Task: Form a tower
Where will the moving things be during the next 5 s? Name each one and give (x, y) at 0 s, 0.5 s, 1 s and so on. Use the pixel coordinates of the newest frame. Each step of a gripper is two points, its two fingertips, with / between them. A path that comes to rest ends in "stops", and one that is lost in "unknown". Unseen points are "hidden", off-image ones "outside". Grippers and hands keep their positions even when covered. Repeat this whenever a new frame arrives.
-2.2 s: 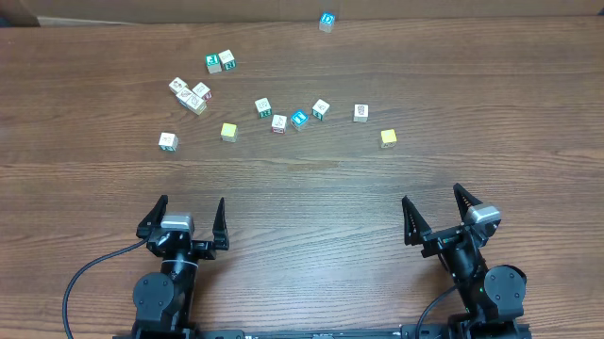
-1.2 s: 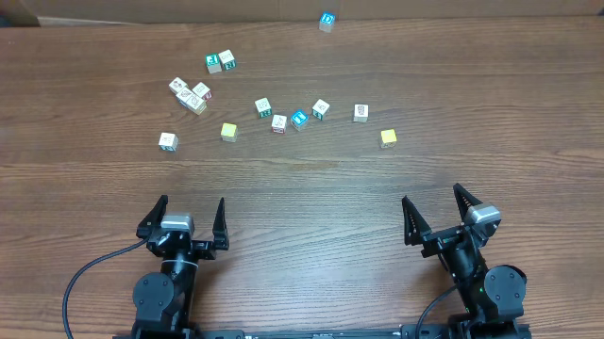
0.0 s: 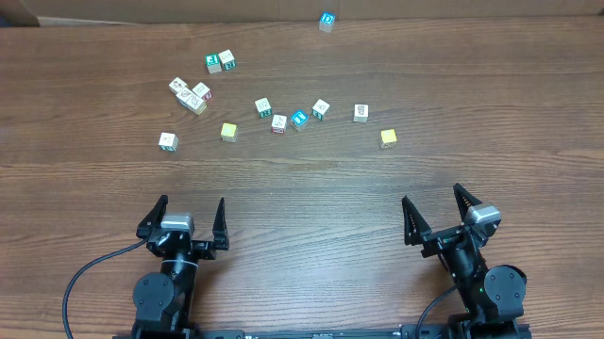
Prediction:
robot's right gripper: (408, 199)/(454, 185) (408, 199)/(454, 185) (408, 199)/(454, 185) (408, 199)/(454, 185) (411, 198)/(457, 185) (411, 197)/(458, 184) (409, 197)/(456, 181) (408, 198)/(452, 182) (408, 200)/(451, 184) (422, 201)/(470, 181) (426, 183)/(475, 166)

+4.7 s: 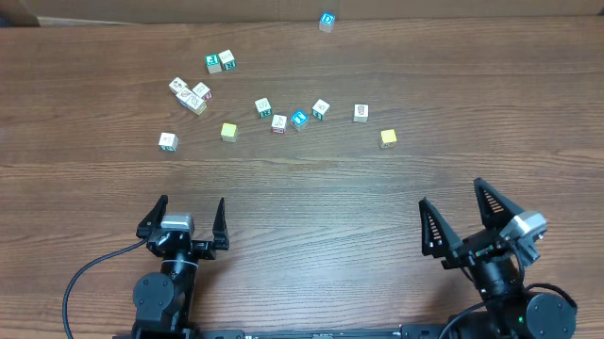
robot's right gripper: (426, 199)/(475, 179) (426, 167)/(477, 151) (421, 101)/(476, 93) (392, 80)/(439, 82) (396, 108)/(429, 110) (391, 131)/(416, 131) (377, 136)/(400, 133) (380, 141)/(402, 138) (383, 140)/(400, 138) stops

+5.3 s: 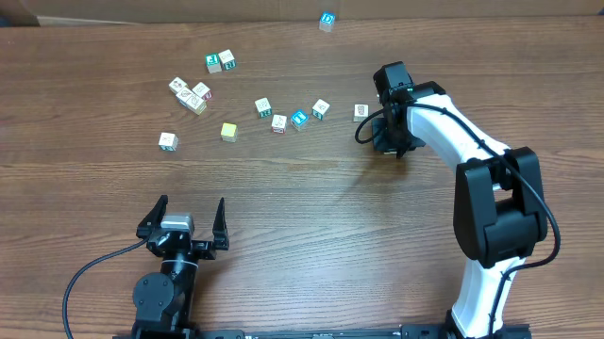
robot's right gripper: (389, 145)/(398, 144) (359, 144)/(369, 143) (320, 166)/(329, 165) (315, 177)/(324, 176) (313, 178)/(322, 178) (310, 178)/(325, 177) (312, 178)/(323, 178) (312, 178)/(323, 177) (301, 176)/(328, 173) (283, 114)/(329, 105) (320, 63)/(349, 70)

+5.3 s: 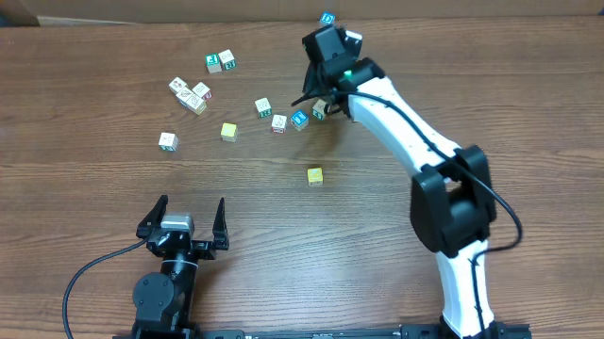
white block with green side: (321, 109) (321, 109) hidden hidden hidden hidden hidden hidden (337, 140) stops
robot's right gripper: (316, 79)/(340, 86) (316, 98)/(334, 104) (318, 109)/(332, 113) (318, 109)/(336, 110) (320, 107)/(332, 108) (331, 118)/(341, 119) (335, 134)/(346, 134) (332, 139)/(349, 139) (330, 137)/(348, 137) (331, 138)/(347, 137) (335, 135)/(348, 134)

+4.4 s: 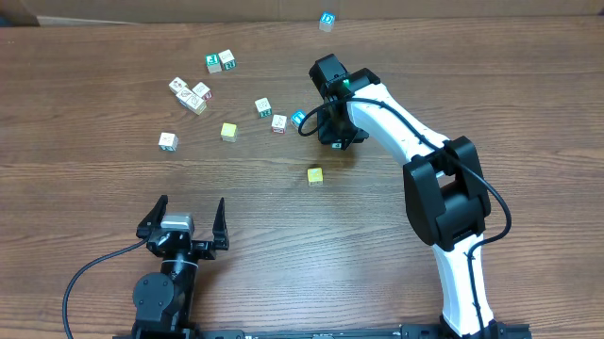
white block with green side: (337, 140) (337, 140) (337, 140) hidden hidden hidden (322, 147) (323, 153) (323, 159) (323, 163) hidden
robot's right gripper: (331, 138)/(348, 137) (334, 135)/(349, 134) (336, 135)/(347, 134) (337, 136)/(346, 136) (341, 128)/(351, 127) (319, 137)/(329, 137) (319, 144)/(329, 143) (320, 148)/(330, 148) (318, 151)/(327, 150) (318, 162)/(327, 161) (311, 167)/(320, 166)

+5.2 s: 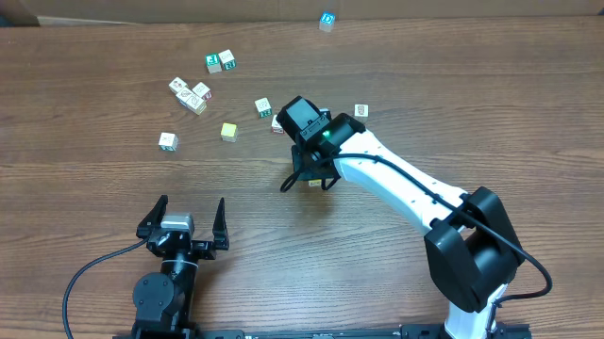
robot's right gripper: (312, 168)/(320, 167) (314, 170)/(322, 169) (314, 170)/(322, 169) (309, 171)/(327, 169) (304, 174)/(332, 170) (311, 180)/(326, 177) (309, 181)/(328, 177) (313, 178)/(322, 177) (305, 178)/(328, 174) (307, 175)/(327, 171) (306, 173)/(326, 170)

